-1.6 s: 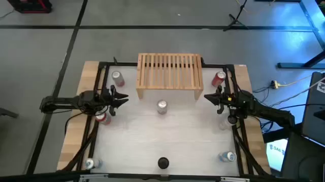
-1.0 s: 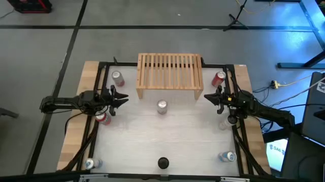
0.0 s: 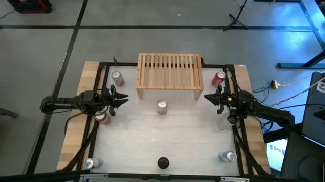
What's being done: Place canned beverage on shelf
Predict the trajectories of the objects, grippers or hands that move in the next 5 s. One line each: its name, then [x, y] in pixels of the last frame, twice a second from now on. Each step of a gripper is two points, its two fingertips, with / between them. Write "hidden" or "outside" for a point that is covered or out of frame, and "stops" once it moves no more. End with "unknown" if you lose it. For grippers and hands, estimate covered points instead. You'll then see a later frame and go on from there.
robot's left gripper: [129, 96]/[129, 99] [117, 83]/[115, 86] [120, 77]/[120, 80] [152, 72]/[152, 75] [172, 72]/[173, 80] [177, 72]/[179, 81] [174, 76]/[178, 89] [168, 87]/[174, 98] [162, 95]/[173, 102] [156, 99]/[168, 103] [157, 103]/[169, 106]

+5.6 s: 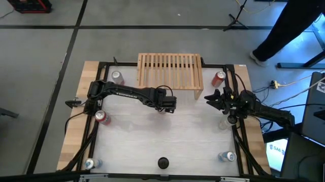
silver soda can: [162, 107] [162, 109] hidden [150, 71] [146, 69] stops
robot's left gripper: [158, 104]/[167, 107] [159, 106]/[168, 110] [151, 86]/[160, 90] [143, 64]/[151, 68] [140, 65]/[148, 69] [139, 62]/[147, 65] [140, 62]/[149, 66] [139, 63]/[151, 67] [129, 54]/[141, 58] [107, 64]/[120, 65] [108, 74]/[121, 75]

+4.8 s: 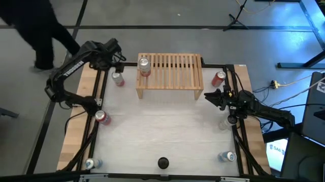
silver soda can: [118, 78] [118, 78] [118, 78] [117, 77] [116, 76] [128, 79] [139, 79] [142, 79] stops
robot's left gripper: [105, 70]/[118, 72] [110, 73]/[122, 73] [110, 76]/[122, 76] [113, 78]/[122, 78] [111, 73]/[119, 74] [121, 73]/[129, 74] [134, 75]/[144, 75] [137, 76]/[147, 76] stops

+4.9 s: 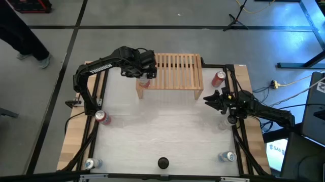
robot's left gripper: [138, 76]/[149, 77] [138, 75]/[150, 76] [138, 76]/[152, 76] [135, 62]/[148, 64] [126, 64]/[135, 72] [116, 72]/[124, 83] [114, 78]/[123, 88] [115, 77]/[122, 88] [116, 75]/[124, 86] stops
robot's right gripper: [205, 102]/[203, 99] [205, 102]/[203, 99] [205, 102]/[204, 99] [206, 101]/[205, 97] [208, 93]/[207, 89] [207, 90]/[208, 86] [215, 76]/[222, 73] [217, 72]/[226, 69] [216, 74]/[226, 72] [216, 78]/[226, 75] [218, 78]/[225, 75]

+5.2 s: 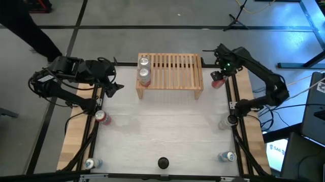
red soda can: [219, 81] [217, 97] [197, 110] [184, 116] [178, 117] [176, 117] [176, 117] [176, 117] [176, 117] hidden hidden
robot's left gripper: [117, 74]/[124, 86] [117, 75]/[124, 87] [117, 76]/[124, 88] [117, 76]/[124, 88] [118, 77]/[124, 89] [119, 78]/[124, 90] [118, 77]/[123, 89] [111, 76]/[118, 87] [115, 85]/[119, 96] stops
robot's right gripper: [219, 80]/[226, 77] [219, 96]/[224, 91] [201, 110]/[203, 103] [188, 119]/[186, 111] [182, 119]/[178, 112] [181, 120]/[176, 108] [180, 116]/[183, 102] [177, 112]/[183, 101] [172, 115]/[182, 107] [172, 120]/[181, 112] [173, 120]/[178, 113]

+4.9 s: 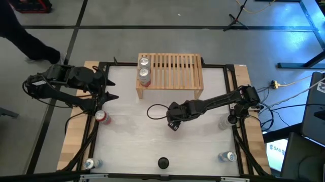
red soda can: hidden [165, 104] [165, 87] [163, 70] [161, 71] [160, 70] [158, 69] stops
robot's left gripper: [116, 85]/[119, 97] [116, 87]/[118, 99] [116, 88]/[118, 99] [116, 85]/[119, 96] [116, 84]/[120, 94] [115, 83]/[120, 94] [116, 84]/[120, 94] [116, 84]/[120, 94] [116, 84]/[120, 94] [109, 92]/[113, 103] [102, 104]/[104, 116]
robot's right gripper: [173, 119]/[179, 113] [166, 118]/[170, 109] [165, 86]/[169, 77] [165, 73]/[168, 65] [163, 75]/[165, 66] [162, 74]/[163, 66] [160, 75]/[162, 63] [163, 71]/[165, 60] [167, 70]/[169, 58] [165, 95]/[167, 82] [164, 115]/[168, 103]

